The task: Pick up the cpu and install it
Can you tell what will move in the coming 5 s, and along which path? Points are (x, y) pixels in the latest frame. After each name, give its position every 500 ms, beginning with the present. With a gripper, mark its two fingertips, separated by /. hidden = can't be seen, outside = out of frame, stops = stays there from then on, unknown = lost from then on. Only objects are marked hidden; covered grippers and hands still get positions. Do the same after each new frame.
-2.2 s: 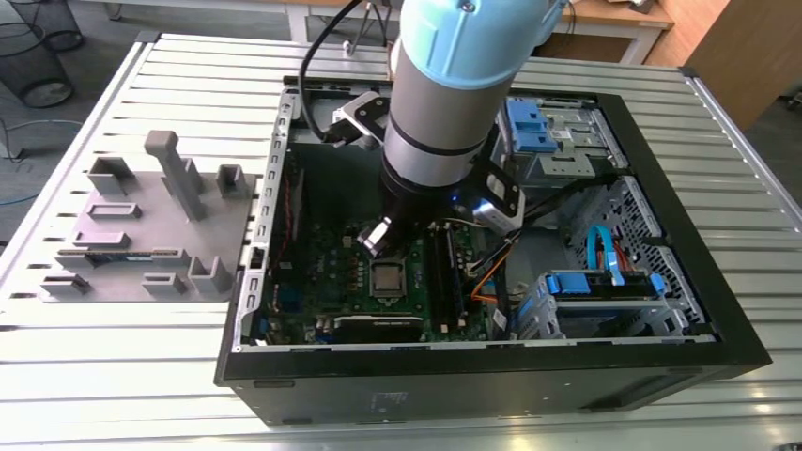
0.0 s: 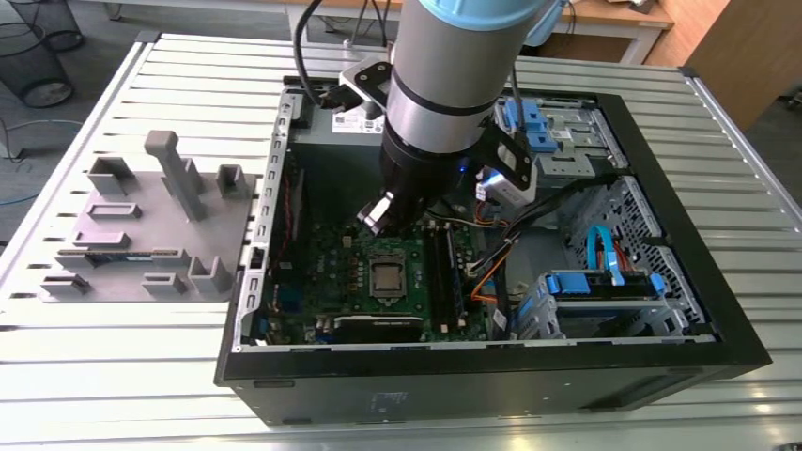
gripper: (405, 234)/(405, 234) (406, 234)/(406, 234) (413, 234)/(413, 234) (417, 234)/(416, 234) (417, 231)/(416, 232) (417, 229)/(417, 229) (420, 226)/(419, 226) stops

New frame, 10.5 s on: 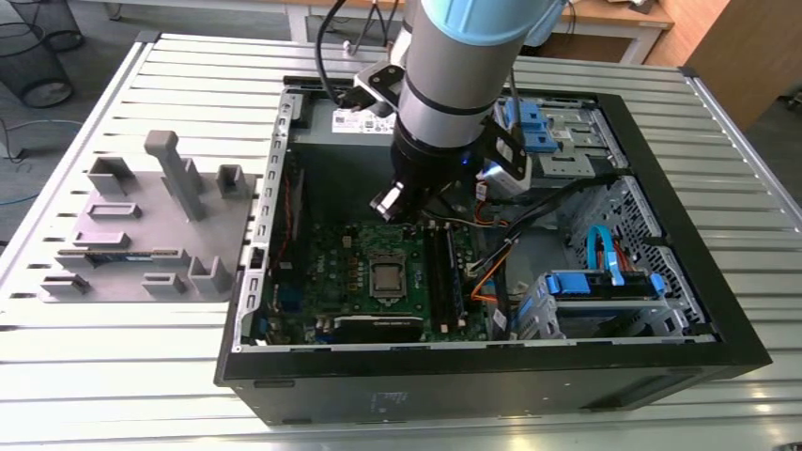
gripper: (412, 221)/(411, 221) (412, 225)/(412, 226) (412, 231)/(412, 231) (412, 237)/(412, 237) (412, 241)/(412, 242) (412, 243)/(411, 244) (411, 244)/(411, 244) (411, 244)/(411, 245) (412, 246)/(411, 246) (412, 250)/(411, 250) (412, 253)/(411, 253)

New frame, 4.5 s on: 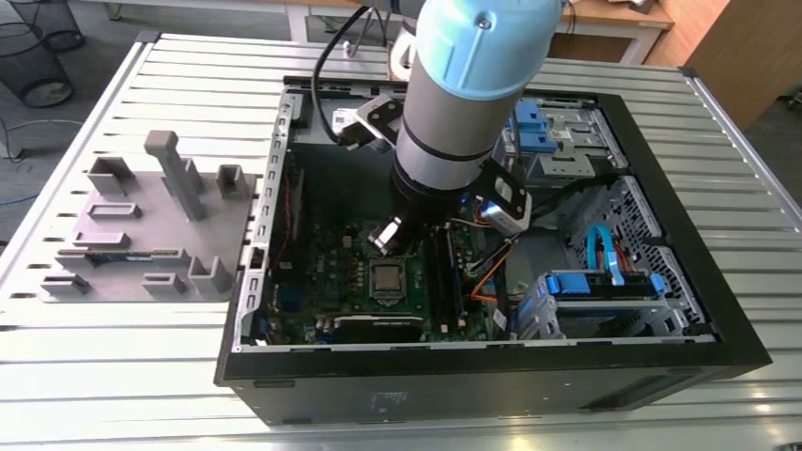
gripper: (412, 250)/(411, 250) (412, 253)/(411, 253) (412, 255)/(411, 255) (412, 257)/(412, 258) (412, 260)/(412, 260) (412, 262)/(412, 263) stops

